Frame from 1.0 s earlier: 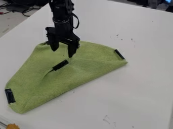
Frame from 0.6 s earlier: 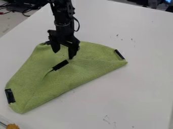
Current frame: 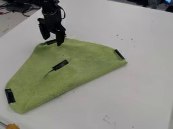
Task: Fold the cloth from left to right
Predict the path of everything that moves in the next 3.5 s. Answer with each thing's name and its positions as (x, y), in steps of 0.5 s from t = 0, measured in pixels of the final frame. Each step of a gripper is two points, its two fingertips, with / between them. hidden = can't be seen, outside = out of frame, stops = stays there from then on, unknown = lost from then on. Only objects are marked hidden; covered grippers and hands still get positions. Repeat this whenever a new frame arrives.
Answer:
green cloth with black tape: (59, 70) (59, 70) (59, 69) (58, 67) (57, 66) (60, 71) (61, 74) (61, 75)
black robot gripper: (46, 39)/(59, 46) (42, 40)/(54, 45) (47, 43)/(54, 45) (50, 43)/(53, 43) (49, 37)/(52, 37) (58, 50)/(61, 50) (66, 67)/(69, 67) (66, 63)/(79, 69)

